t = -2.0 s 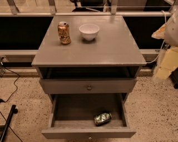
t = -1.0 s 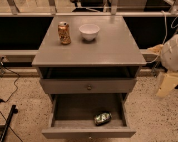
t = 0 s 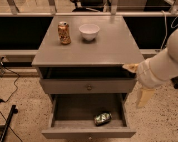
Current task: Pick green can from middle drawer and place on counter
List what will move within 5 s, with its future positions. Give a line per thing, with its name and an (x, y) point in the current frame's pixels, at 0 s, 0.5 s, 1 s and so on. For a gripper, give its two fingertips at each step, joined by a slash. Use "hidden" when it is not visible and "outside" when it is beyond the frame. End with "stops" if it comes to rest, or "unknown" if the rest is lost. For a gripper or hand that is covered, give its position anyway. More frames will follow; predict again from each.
robot gripper with yellow fingers: (123, 66)/(138, 108) (116, 74)/(131, 112) (114, 74)/(127, 113) (109, 82)/(126, 116) (112, 90)/(133, 119) (116, 96)/(139, 121) (113, 98)/(136, 121) (106, 102)/(128, 122) (102, 106)/(124, 124) (99, 108)/(122, 124) (97, 110)/(120, 124)

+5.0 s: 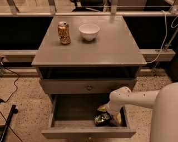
green can: (103, 118) (103, 118) (102, 118) (101, 117) (101, 117) (107, 114) (112, 108) (120, 87) (125, 69) (119, 57) (106, 55)
robot gripper with yellow fingers: (97, 110)/(120, 124) (98, 112)/(116, 125) (99, 112)/(113, 124) (99, 111)/(110, 122) (99, 111)/(107, 120) (105, 106)/(113, 117) (111, 100)/(121, 112) (119, 78)/(128, 92) (124, 59)/(133, 74) (117, 49)/(128, 63) (105, 47)/(116, 59)

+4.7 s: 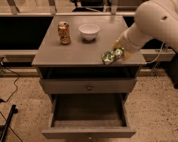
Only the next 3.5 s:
green can: (113, 56) (102, 55) (99, 54) (98, 52) stops
robot gripper with yellow fingers: (112, 47)/(123, 60) (101, 47)/(112, 59) (97, 46)/(108, 58) (96, 45)/(108, 56) (94, 41)/(112, 59) (93, 37)/(117, 59) (98, 35)/(117, 53) (102, 33)/(118, 49)

